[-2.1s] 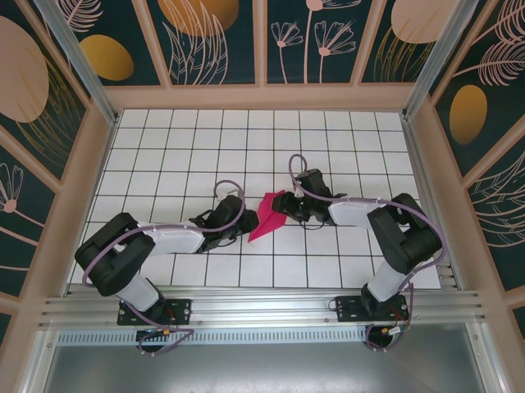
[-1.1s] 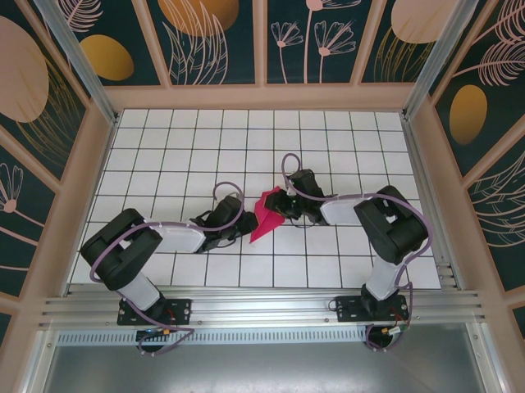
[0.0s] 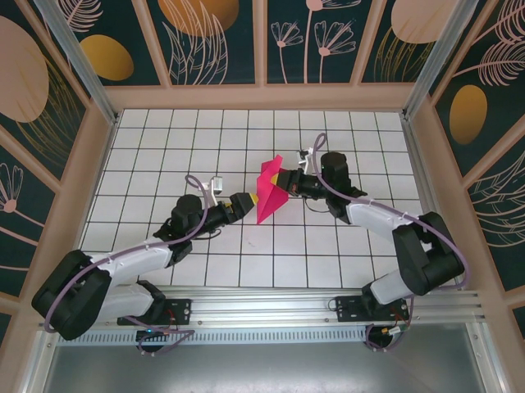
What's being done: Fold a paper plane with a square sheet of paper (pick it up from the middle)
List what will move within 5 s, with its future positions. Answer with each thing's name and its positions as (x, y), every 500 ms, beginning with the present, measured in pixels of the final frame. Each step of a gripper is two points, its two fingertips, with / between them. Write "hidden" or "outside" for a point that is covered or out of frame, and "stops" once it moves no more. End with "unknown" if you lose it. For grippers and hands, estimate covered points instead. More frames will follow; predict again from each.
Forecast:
pink folded paper: (272, 188) (269, 188) (268, 188) (266, 191) (249, 193) (233, 195) (223, 197) (224, 200) (225, 202) (224, 202) (236, 205)
robot's left gripper: (245, 205)/(257, 198) (258, 204)/(262, 200) (262, 198)/(263, 196) (260, 199)/(261, 198) (229, 191)/(231, 191) (217, 201)/(220, 202) (226, 204)/(239, 206) (210, 192)/(234, 186) (175, 212)/(197, 197) (172, 219)/(192, 202) (183, 214)/(201, 201)
robot's right gripper: (272, 180)/(272, 180) (268, 178)/(268, 178) (268, 178)/(268, 178) (273, 180)/(278, 184) (298, 177)/(312, 184) (309, 182)/(324, 190) (316, 183)/(331, 192) (285, 190)/(303, 194) (216, 205)/(228, 204) (218, 209)/(223, 209) (237, 216)/(237, 216)

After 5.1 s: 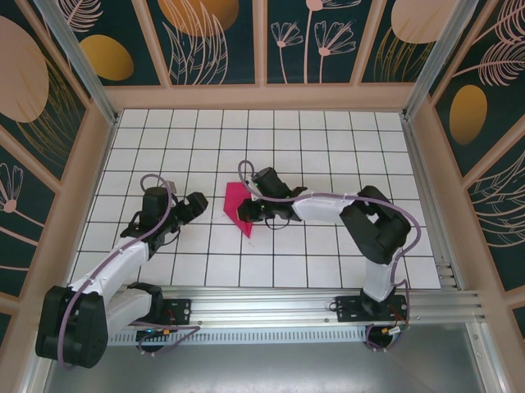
pink folded paper: (239, 205) (249, 208) (253, 209) (254, 209) (257, 209) (261, 209) (262, 208) (262, 208) (262, 206) (262, 202) (262, 201)
robot's left gripper: (186, 212)/(204, 200) (217, 211)/(228, 206) (220, 202)/(231, 195) (215, 204)/(228, 195) (218, 207)/(231, 198) (231, 216)/(243, 208) (243, 221)/(250, 214) (250, 216)/(255, 211) (253, 212)/(253, 212) (251, 208)/(251, 208) (253, 205)/(254, 205)
robot's right gripper: (240, 215)/(240, 215) (255, 218)/(257, 218) (258, 204)/(266, 203) (250, 217)/(255, 216) (262, 216)/(267, 215) (267, 214)/(271, 215) (267, 214)/(271, 215) (268, 214)/(272, 215) (270, 212)/(277, 214) (272, 209)/(282, 205) (262, 226)/(271, 217)

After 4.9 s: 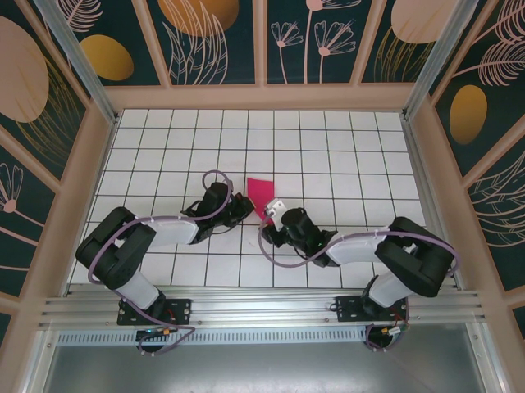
pink folded paper: (262, 201) (262, 203) (263, 206) (263, 208) (262, 210) (261, 211) (262, 212) (262, 211) (262, 210) stops
robot's left gripper: (253, 206)/(253, 206) (253, 206)/(253, 205) (251, 206)/(254, 204) (246, 207)/(254, 200) (235, 205)/(247, 196) (239, 206)/(249, 200) (245, 209)/(253, 204) (251, 207)/(258, 203) (255, 206)/(261, 202) (255, 204)/(262, 200) (246, 199)/(257, 193)
robot's right gripper: (263, 224)/(272, 216) (260, 217)/(268, 210) (262, 212)/(262, 212) (262, 216)/(262, 216) (264, 215)/(264, 215) (263, 218)/(263, 218) (266, 217)/(266, 217) (267, 218)/(267, 218) (263, 217)/(267, 217) (264, 216)/(268, 215) (267, 212)/(267, 212)

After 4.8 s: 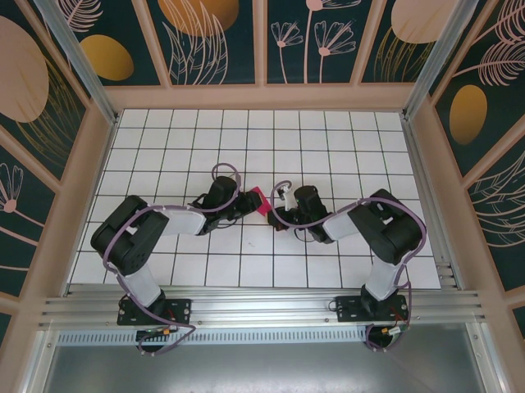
robot's left gripper: (252, 204)/(260, 200) (240, 204)/(251, 198) (249, 202)/(258, 198) (254, 203)/(264, 199) (257, 205)/(267, 201) stops

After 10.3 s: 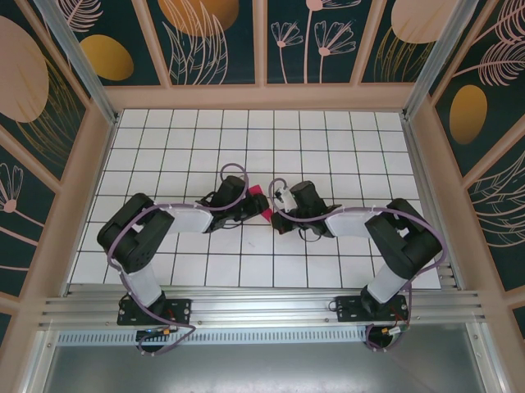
robot's left gripper: (258, 208)/(266, 204) (258, 205)/(267, 201) (262, 207)/(270, 204) (267, 210)/(274, 207) (269, 209)/(276, 206) (269, 209)/(277, 206) (269, 209)/(276, 206) (269, 209)/(276, 206) (269, 209)/(276, 206) (269, 208)/(276, 205) (265, 204)/(273, 201)
robot's right gripper: (272, 220)/(272, 220) (271, 224)/(271, 224) (275, 220)/(275, 220) (276, 219)/(276, 219) (276, 220)/(276, 220) (276, 219)/(276, 219) (277, 221)/(278, 221) stops

